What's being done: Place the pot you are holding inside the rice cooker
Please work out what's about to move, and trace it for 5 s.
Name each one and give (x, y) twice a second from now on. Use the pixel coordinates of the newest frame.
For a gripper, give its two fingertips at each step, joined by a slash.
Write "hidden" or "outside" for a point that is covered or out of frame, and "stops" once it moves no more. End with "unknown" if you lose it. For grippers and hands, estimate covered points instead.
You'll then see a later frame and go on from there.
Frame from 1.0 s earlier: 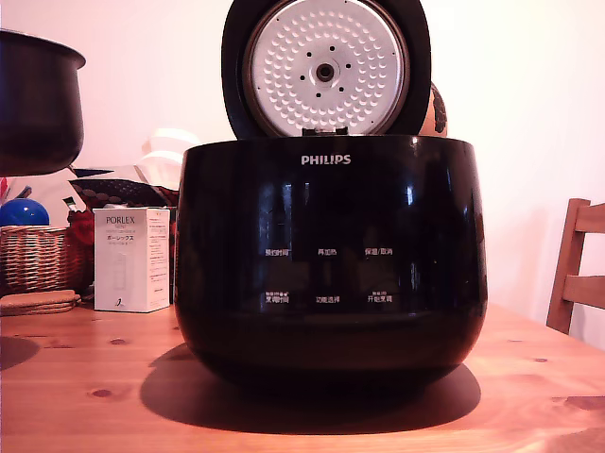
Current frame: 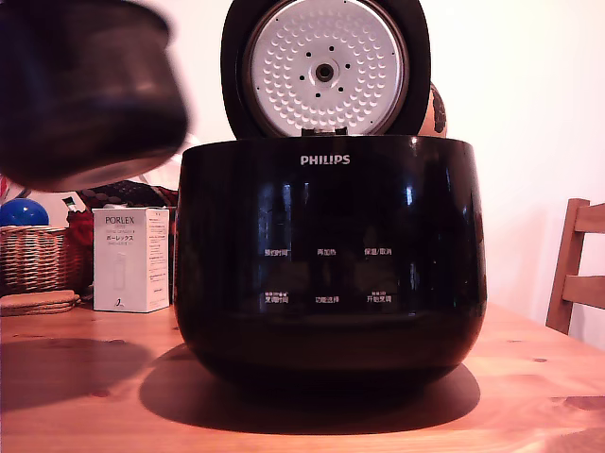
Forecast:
black inner cooking pot: (82, 94) (196, 26) (282, 8) (319, 57) (332, 80) (315, 95) (314, 116) (316, 129) (320, 160) (321, 193) (321, 193)
black robot gripper: outside (164, 33)/(174, 27) (262, 23)/(270, 17) (296, 66)/(304, 60) (298, 104)/(306, 98) (267, 123)/(277, 118) (267, 133)/(278, 128) (268, 139)/(280, 134) (265, 143)/(281, 135) (246, 126)/(262, 118) (214, 83)/(221, 77)

